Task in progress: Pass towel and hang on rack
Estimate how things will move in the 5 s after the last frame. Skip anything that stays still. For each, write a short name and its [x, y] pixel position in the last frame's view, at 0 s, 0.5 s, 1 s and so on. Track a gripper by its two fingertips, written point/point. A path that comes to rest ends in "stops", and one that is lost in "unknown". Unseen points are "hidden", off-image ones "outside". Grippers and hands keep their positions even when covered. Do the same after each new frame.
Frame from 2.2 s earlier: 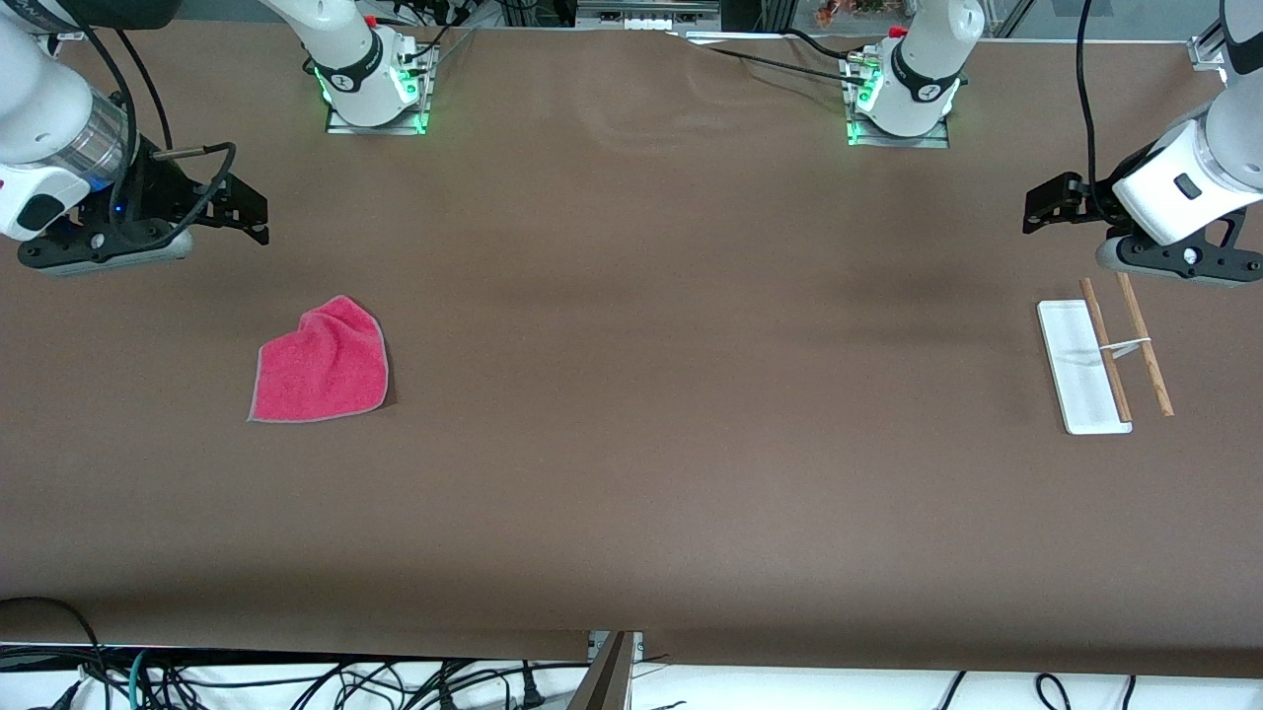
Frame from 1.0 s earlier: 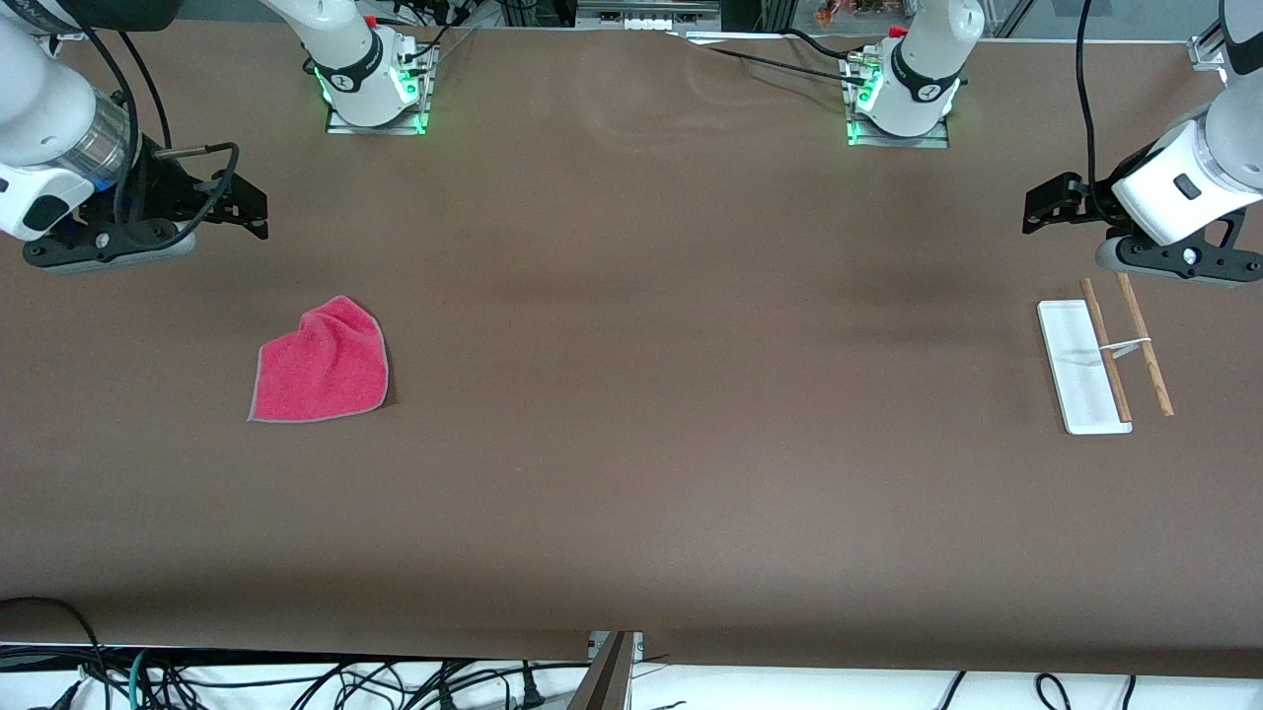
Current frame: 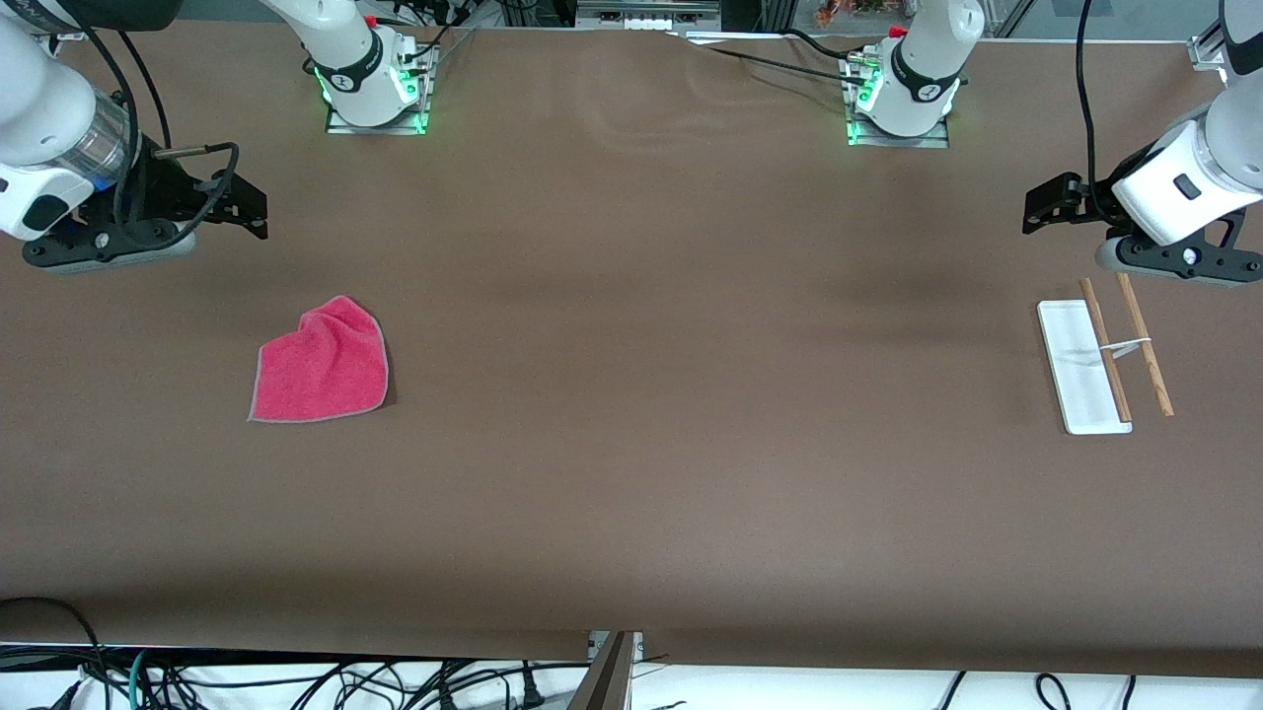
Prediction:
pink towel: [324, 365] [324, 365] [324, 365] [324, 365] [324, 365] [324, 365] [324, 365] [330, 365] [377, 367] [470, 342] [548, 315]
robot's right gripper: [184, 245]/[261, 233] [186, 248]/[262, 236] [261, 352]/[325, 343] [323, 396]/[377, 393] [344, 394]/[395, 395] [358, 397]/[401, 398] [378, 398]/[386, 398] [377, 393]/[378, 393] [383, 355]/[384, 355] [421, 293]/[422, 293] [495, 242]/[496, 242]

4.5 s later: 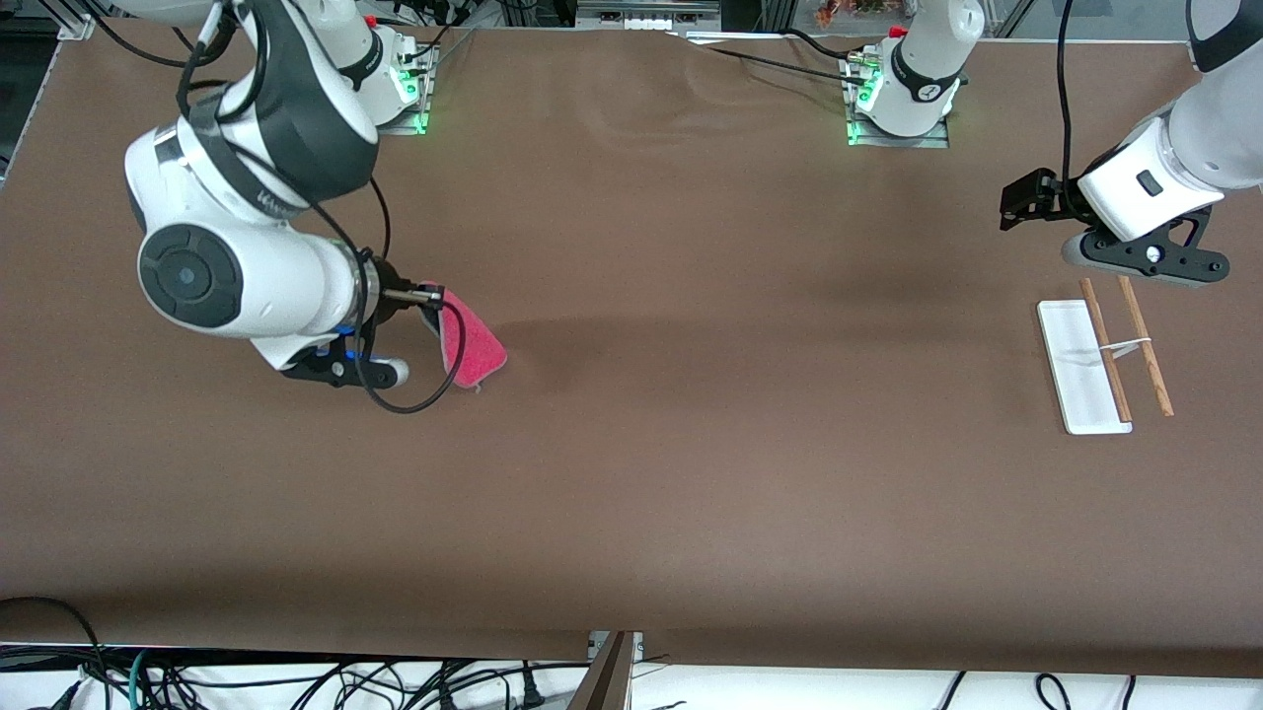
pink towel: [468, 343] [545, 316] [623, 289] [696, 272] [724, 267] [726, 268] stops
robot's left gripper: [1006, 222]/[1082, 237] [1015, 224]/[1091, 237] [1015, 224]/[1090, 237] [1012, 223]/[1088, 237] [891, 172]/[953, 206] [864, 176]/[893, 240] [819, 233]/[828, 301] [737, 239]/[745, 304] [734, 240]/[739, 304] [720, 258]/[724, 296] [721, 277]/[721, 279]
robot's right gripper: [419, 295]/[420, 295] [493, 243]/[494, 243] [606, 224]/[607, 225] [703, 209]/[704, 210] [744, 198]/[745, 199] stops

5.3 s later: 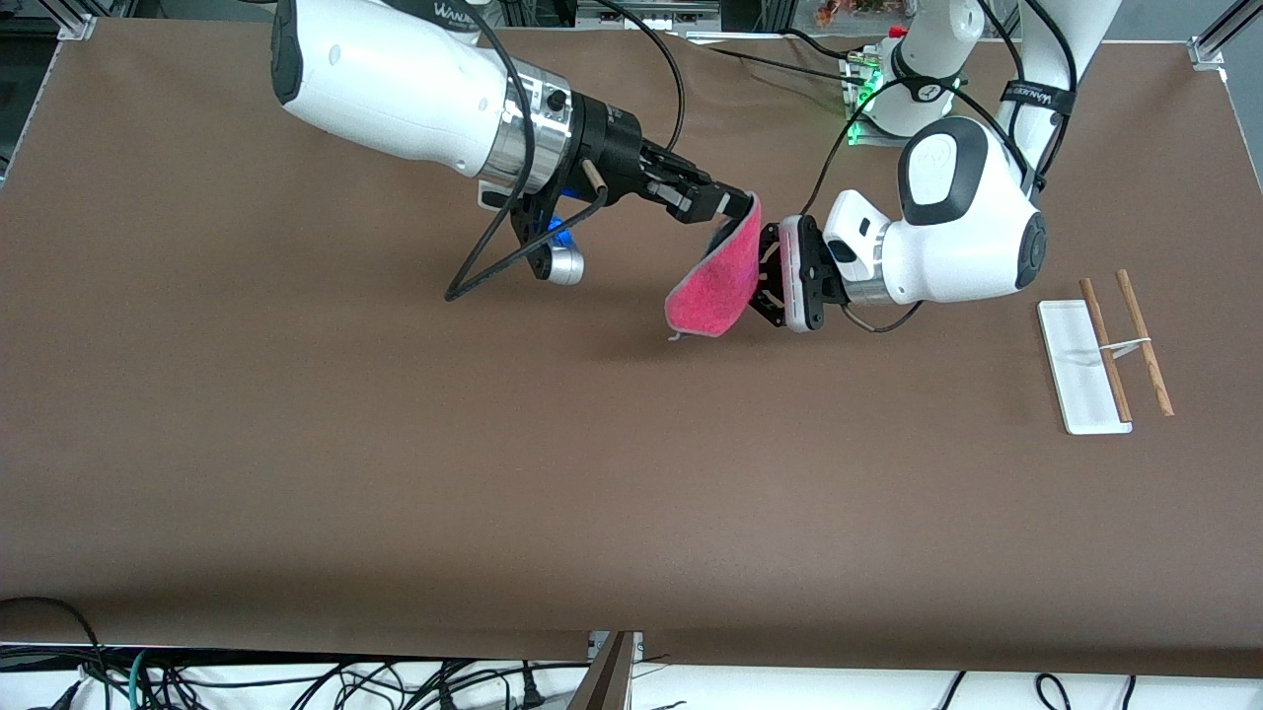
pink towel: [718, 276] [752, 290] [793, 337] [968, 339] [1088, 323] [1129, 320] [1125, 330] stops
robot's left gripper: [724, 279]/[724, 281] [735, 280]/[735, 282] [812, 285]/[813, 287] [996, 290]/[996, 292] [1137, 277]/[1137, 278] [1200, 269]/[1200, 270] [1197, 304]/[1198, 305] [1196, 313]/[1197, 316] [1190, 299]/[1205, 334] [1213, 300]/[1239, 351] [1225, 310]/outside
robot's right gripper: [741, 204]/[743, 206] [690, 211]/[717, 246] [567, 225]/[602, 258] [386, 255]/[436, 263] [213, 280]/[287, 273] [142, 252]/[221, 247] [138, 251]/[218, 247] [138, 251]/[218, 248] [168, 258]/[247, 251] stops

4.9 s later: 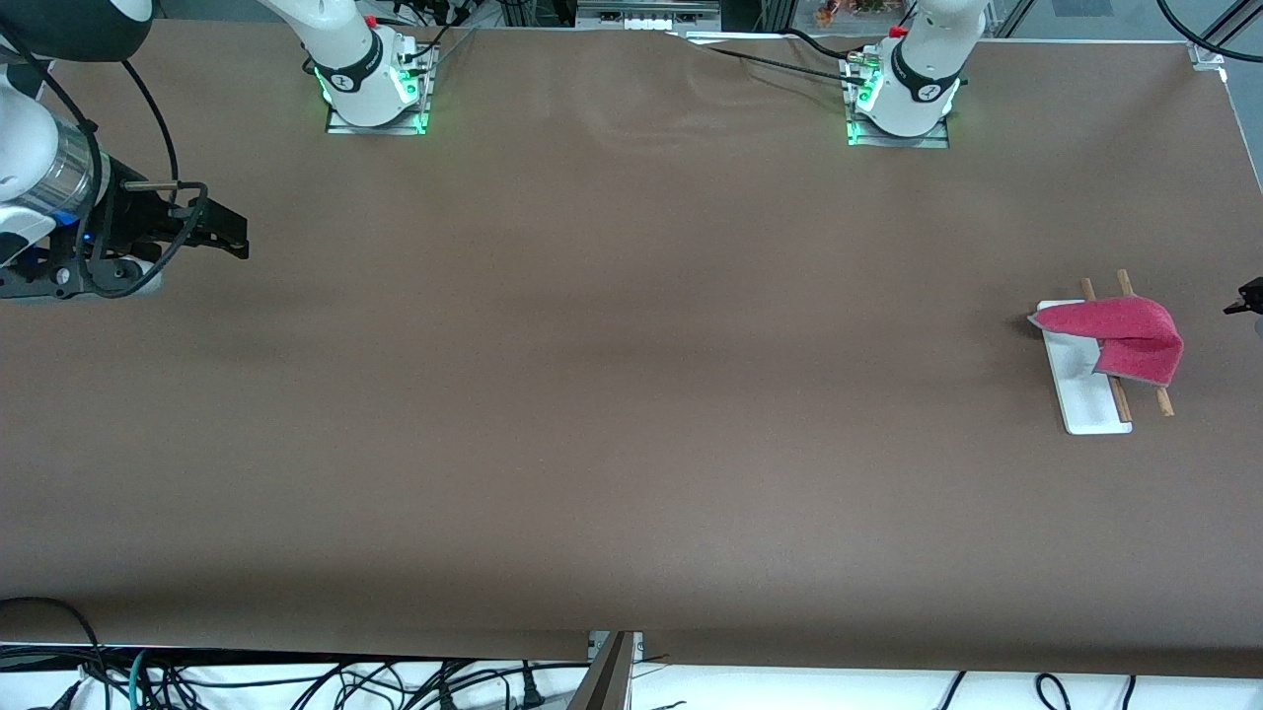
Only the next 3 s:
robot's left gripper: [1232, 311]/outside [1146, 334]/[1208, 380] [1031, 339]/[1102, 370] [1002, 336]/[1076, 351] [1026, 324]/[1105, 337] [1017, 284]/[1096, 289] [1019, 272]/[1096, 275]

